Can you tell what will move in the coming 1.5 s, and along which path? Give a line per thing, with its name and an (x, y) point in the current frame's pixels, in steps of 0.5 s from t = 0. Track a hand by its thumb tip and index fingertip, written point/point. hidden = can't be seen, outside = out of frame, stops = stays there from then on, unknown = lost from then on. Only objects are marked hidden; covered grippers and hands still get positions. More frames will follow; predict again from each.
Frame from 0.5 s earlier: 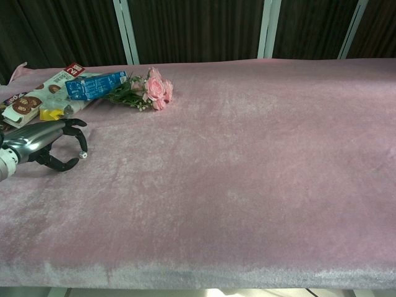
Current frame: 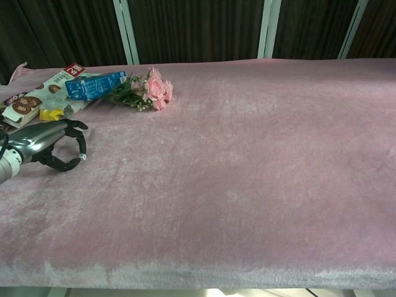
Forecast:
small white die: (82, 157) (87, 155) (64, 120) (77, 148)
robot hand: (79, 159)/(83, 153) (84, 158)/(87, 152) (61, 124)/(65, 116) (44, 135)/(61, 96)

